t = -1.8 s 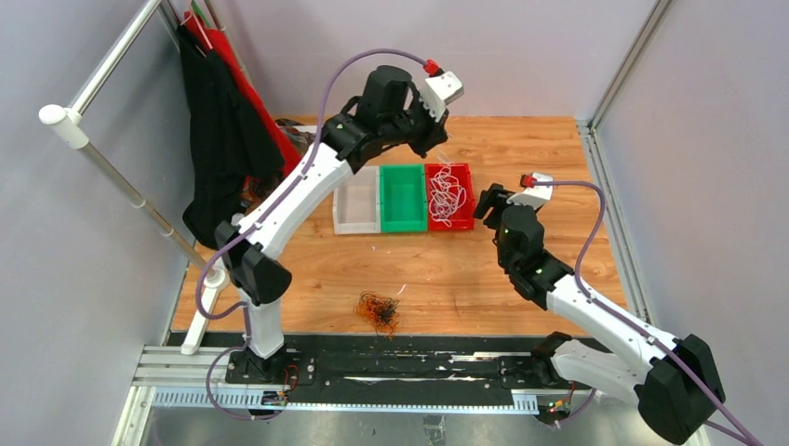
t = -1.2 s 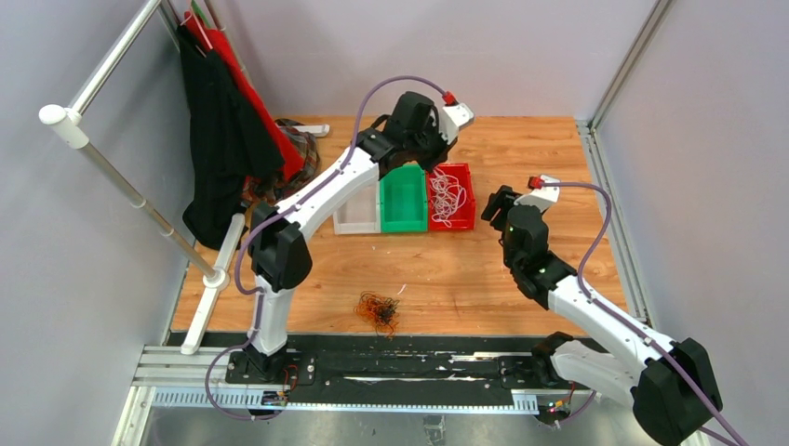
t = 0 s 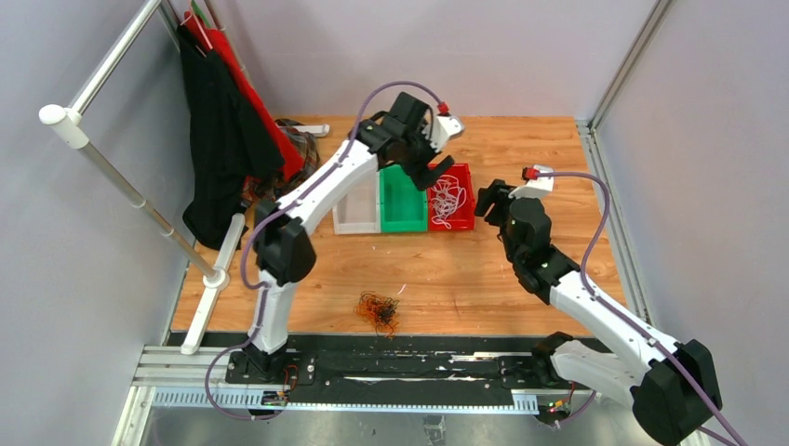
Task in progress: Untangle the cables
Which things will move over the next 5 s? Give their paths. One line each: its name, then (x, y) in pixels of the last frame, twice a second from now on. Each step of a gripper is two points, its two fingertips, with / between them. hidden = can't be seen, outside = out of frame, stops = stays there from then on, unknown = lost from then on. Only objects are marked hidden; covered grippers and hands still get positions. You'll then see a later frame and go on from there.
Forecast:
orange cable: (377, 312) (377, 312) (377, 312) (377, 297) (379, 272) (380, 267) (372, 250) (394, 271) (409, 269) (385, 269) (382, 272)
thin black cable: (382, 310) (382, 310) (382, 310) (381, 295) (380, 268) (381, 261) (373, 241) (389, 245) (385, 214) (374, 241) (357, 257)
thin black cable: (385, 312) (385, 312) (385, 312) (383, 297) (383, 272) (383, 266) (375, 247) (394, 266) (409, 262) (387, 264) (384, 266)
robot's left gripper: (416, 158)/(434, 184) (361, 243)/(370, 269) (363, 281)/(370, 297) (372, 277)/(372, 277) (381, 234)/(381, 234) (384, 215)/(384, 215) (384, 200)/(384, 200) (374, 174)/(374, 174) (345, 130)/(345, 130) (354, 184)/(354, 184) (299, 240)/(300, 242)
robot's right gripper: (482, 189)/(505, 193) (458, 199)/(479, 199) (454, 205)/(473, 204) (450, 209)/(464, 208) (410, 224)/(428, 214) (375, 250)/(388, 236) (369, 251)/(378, 243) (397, 278)/(405, 273) (409, 275)/(425, 266) (389, 250)/(406, 235) (389, 270)/(400, 261)

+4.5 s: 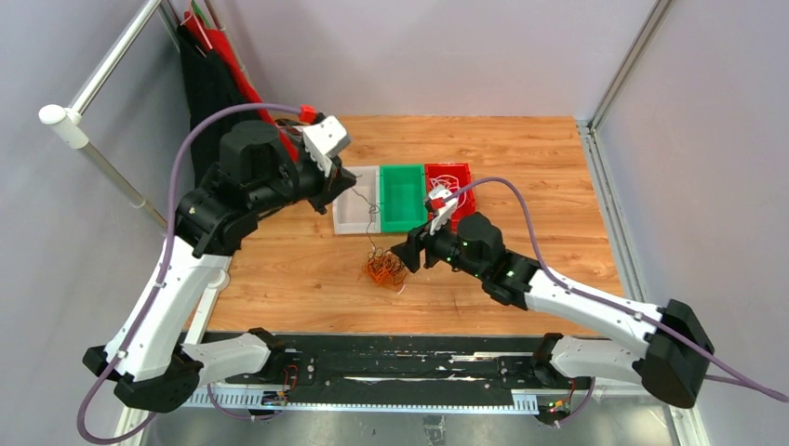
orange cable: (385, 269) (382, 272) (385, 272) (387, 271) (388, 270) (381, 260) (374, 255) (377, 260) (381, 244) (387, 238) (412, 266)
thin black cable: (375, 240) (358, 256) (345, 265) (338, 270) (339, 268) (343, 266) (347, 271) (352, 281) (354, 279) (358, 275) (368, 255)
thin black cable: (387, 264) (383, 266) (388, 266) (391, 266) (391, 265) (381, 256) (369, 254) (371, 261) (376, 250) (381, 248) (407, 270)
robot's left gripper: (356, 179)/(356, 179) (302, 234)/(302, 234) (325, 230)/(337, 263) (363, 238)/(359, 263) (367, 245)/(363, 257) (366, 239)/(366, 239) (368, 246)/(368, 246) (369, 251)/(369, 251) (372, 257)/(372, 257) (378, 253)/(378, 253) (377, 226)/(377, 226)
robot's right gripper: (391, 248)/(409, 233) (387, 268)/(398, 259) (400, 272)/(407, 267) (404, 271)/(410, 267) (410, 267)/(414, 264) (418, 263)/(436, 252) (383, 261)/(403, 242) (371, 247)/(390, 231) (375, 237)/(392, 225) (371, 237)/(388, 226) (404, 261)/(412, 256)

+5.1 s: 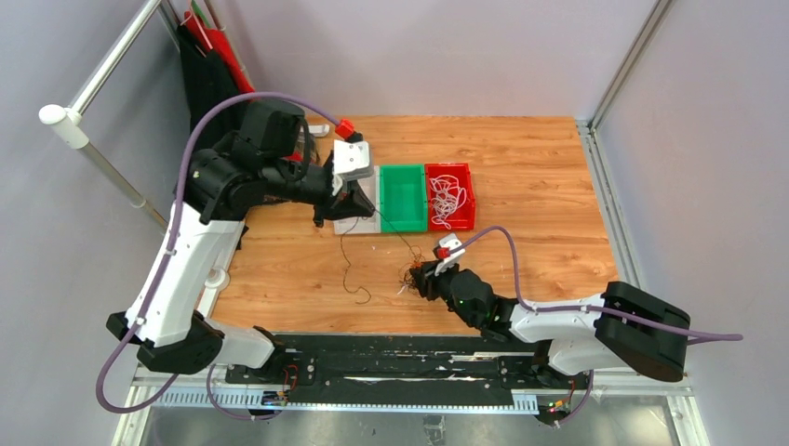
orange cable: (419, 274) (420, 281) (422, 280) (428, 282) (435, 285) (441, 288) stops
thin black cable: (371, 249) (371, 192) (328, 115) (294, 79) (327, 148) (354, 198) (354, 190) (353, 192) (355, 193) (354, 198) (354, 204)
thin black cable: (414, 276) (411, 289) (411, 291) (416, 291) (422, 294) stops
robot's left gripper: (374, 212)/(374, 212) (362, 130)/(362, 130) outside (284, 19)/(284, 19) (342, 114)/(342, 114) (354, 132)/(354, 132) (352, 126)/(352, 126) (354, 118)/(354, 118) (358, 126)/(358, 126) (364, 142)/(364, 142) (364, 170)/(364, 170)
robot's right gripper: (411, 268)/(420, 262) (415, 276)/(429, 269) (422, 285)/(435, 279) (427, 284)/(440, 279) (439, 280)/(454, 274) (445, 281)/(462, 275) (449, 279)/(466, 273) stops

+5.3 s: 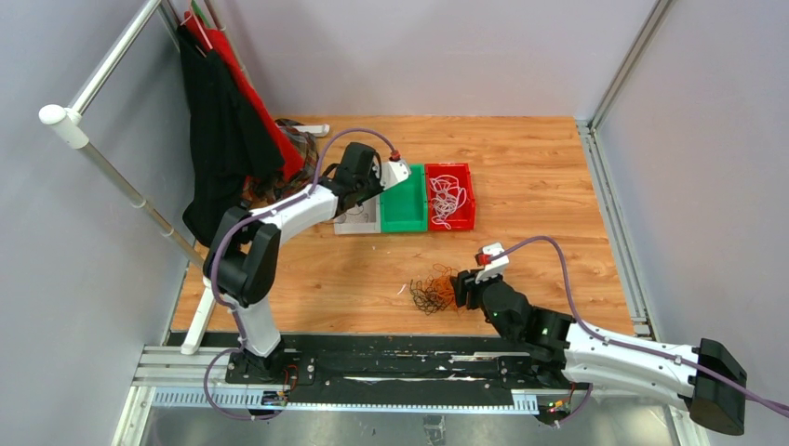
robot's left gripper: (365, 185)/(365, 185) (363, 170)/(372, 185) (339, 162)/(359, 190) (312, 203)/(325, 230) (310, 211)/(312, 215) (334, 206)/(334, 206) (354, 196)/(354, 196) (371, 198)/(371, 198) (347, 207)/(348, 207) (357, 187)/(374, 213) (399, 255)/(411, 275)

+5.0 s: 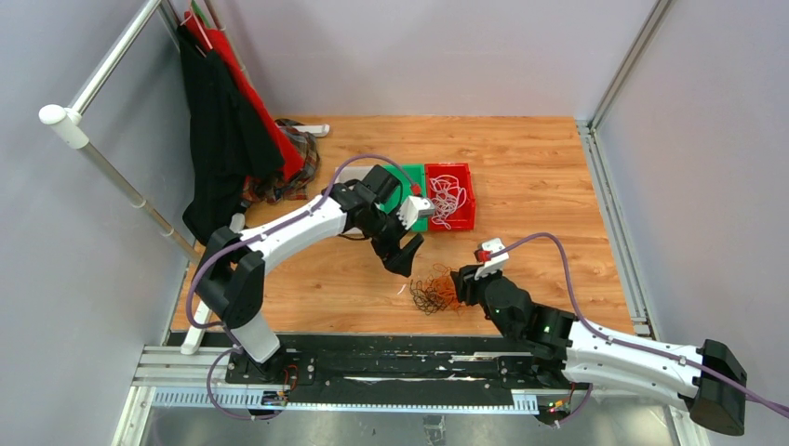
orange cable: (441, 288) (441, 288) (438, 289) (419, 294) (398, 291) (405, 286) (415, 296) stops
thin black cable: (427, 296) (426, 296) (422, 294) (406, 286) (395, 274) (398, 254) (403, 240) (391, 246) (388, 246) (387, 226) (382, 202)
robot's left gripper: (399, 254)/(410, 274) (417, 277)/(424, 284) (415, 277)/(415, 277) (406, 260)/(406, 260) (408, 249)/(408, 249) (408, 219)/(408, 219) (397, 177)/(397, 177) (398, 186)/(398, 186) (400, 188)/(400, 188) (398, 174)/(398, 174) (368, 116)/(368, 116)
robot's right gripper: (452, 270)/(466, 265) (454, 270)/(467, 265) (455, 269)/(468, 264) (410, 265)/(431, 250) (391, 256)/(409, 244) (406, 256)/(419, 251) (421, 264)/(436, 259) (400, 234)/(419, 219) (368, 240)/(381, 224) (379, 252)/(388, 244) (410, 275)/(416, 271)

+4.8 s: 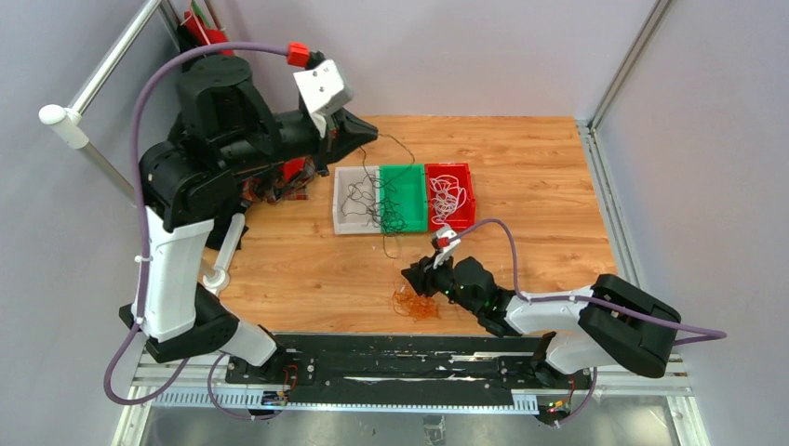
thin black cable: (386, 205) (375, 196) (380, 214) (384, 208) (396, 209) (391, 198) (386, 198) (397, 224) (399, 223) (401, 222) (393, 259)
robot's left gripper: (378, 133)/(378, 133) (367, 131)/(367, 131) (381, 153)/(381, 153) (384, 158)/(384, 158) (366, 135)/(366, 135) (324, 76)/(324, 76) outside outside outside (259, 60)/(259, 60) (330, 213)/(334, 236)
robot's right gripper: (402, 269)/(409, 265) (409, 266)/(425, 257) (389, 235)/(404, 223) (395, 223)/(399, 220) (429, 248)/(430, 248) (449, 266)/(450, 266) (465, 275)/(466, 275) (484, 279)/(484, 279) (501, 278)/(502, 278) (488, 261)/(489, 261) (464, 247)/(465, 247)

